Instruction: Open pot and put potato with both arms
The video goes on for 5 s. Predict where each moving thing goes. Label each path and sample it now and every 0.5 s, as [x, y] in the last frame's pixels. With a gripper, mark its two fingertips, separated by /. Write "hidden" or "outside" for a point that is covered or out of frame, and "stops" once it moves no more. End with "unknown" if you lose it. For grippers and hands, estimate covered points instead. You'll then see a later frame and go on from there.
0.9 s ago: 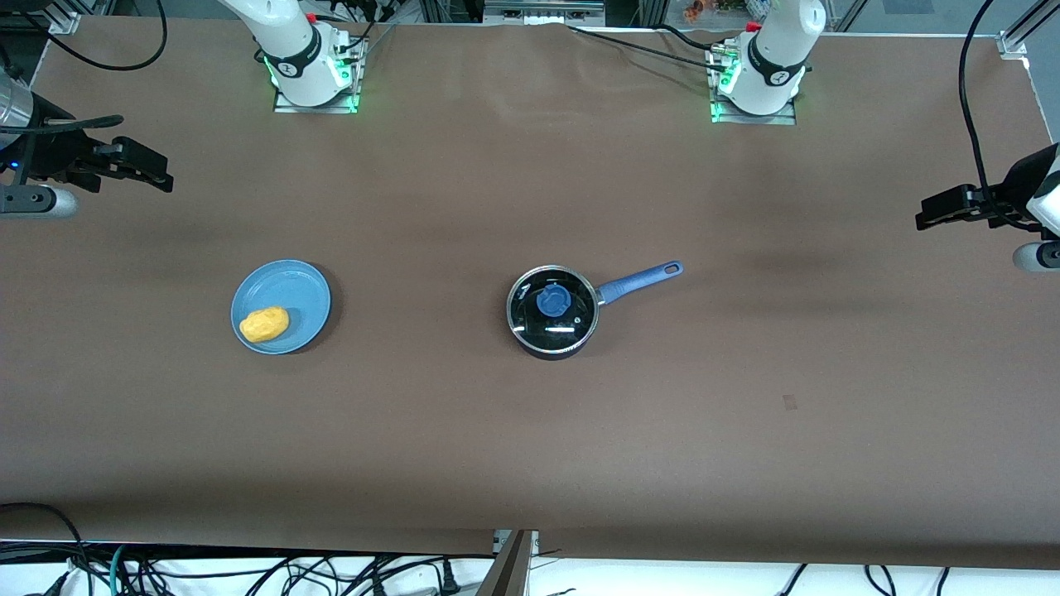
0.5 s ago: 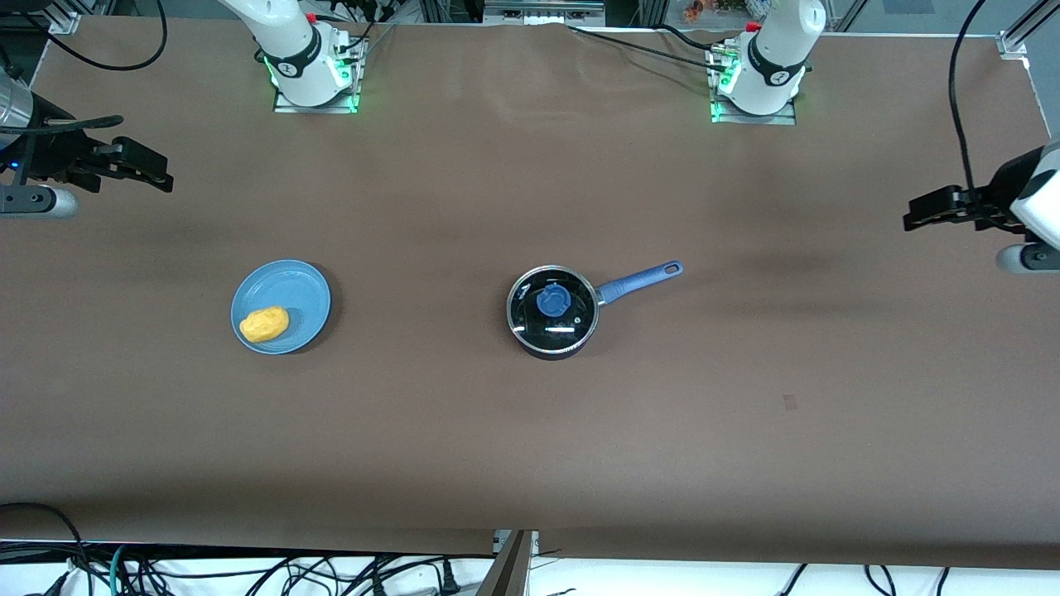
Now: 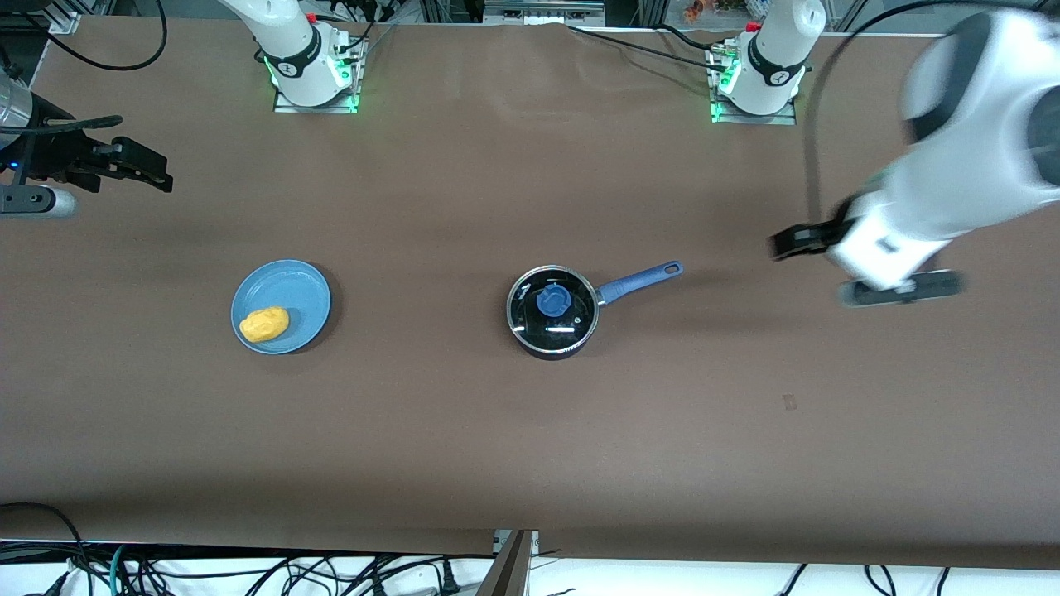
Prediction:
glass lid with blue knob: [552, 308] [552, 308] [552, 308] [552, 308] [552, 308] [552, 308] [550, 312] [577, 332] [740, 372] [830, 381] [855, 357]
robot's left gripper: [774, 255]/[835, 248] [606, 299]/[655, 280] [543, 319]/[588, 300] [529, 309]/[573, 293] [526, 298]/[568, 285] [527, 302]/[569, 288] [537, 303]/[563, 294] [557, 317]/[585, 309] [724, 366]/[755, 365] [834, 375]/[864, 378] [852, 348]/[878, 350]
robot's right gripper: [100, 186]/[167, 186] [100, 186]/[167, 186] [100, 186]/[167, 186] [100, 186]/[167, 186] [101, 187]/[167, 187] [109, 208]/[176, 208] [106, 218]/[172, 209] [157, 269]/[214, 254] [212, 320]/[261, 304] [214, 307]/[255, 311] [240, 307]/[274, 321]

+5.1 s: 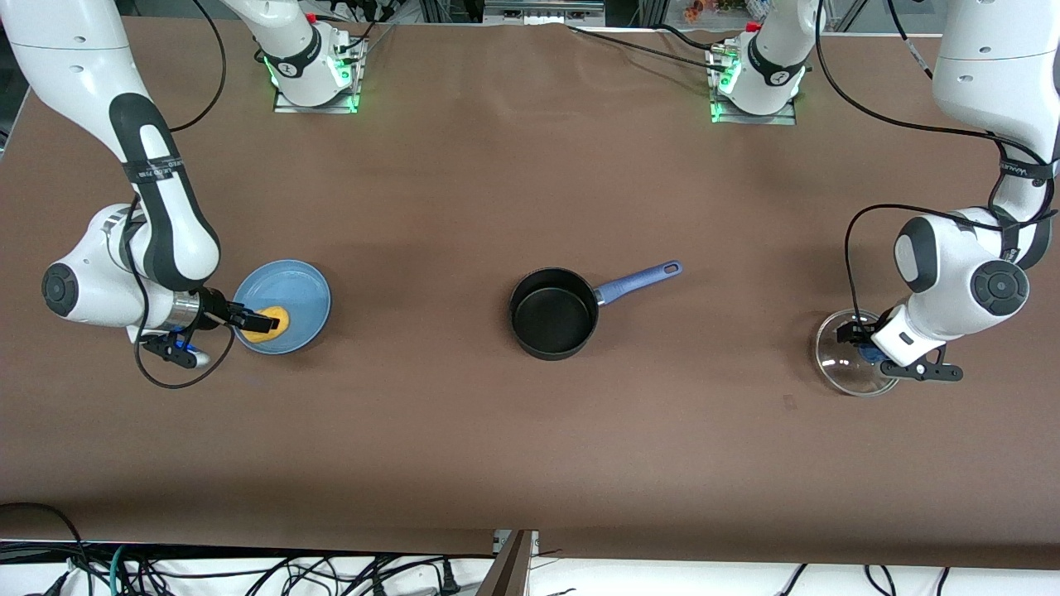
yellow potato: [265, 323] [270, 321] [275, 320] [355, 313] [481, 295] [549, 292] [550, 306] [542, 308] stops
robot's left gripper: [852, 344]/[879, 346] [848, 337]/[883, 338] [852, 337]/[899, 338] [897, 305]/[951, 303] [935, 238]/[996, 239] [878, 237]/[940, 242] stops
robot's right gripper: [241, 309]/[274, 323] [246, 316]/[278, 329] [260, 319]/[285, 329] [325, 309]/[350, 328] [459, 285]/[479, 313] [553, 275]/[570, 301] [542, 280]/[564, 315] [463, 288]/[487, 327] [343, 259]/[379, 295] [216, 206]/[263, 230] [138, 195]/[200, 205]

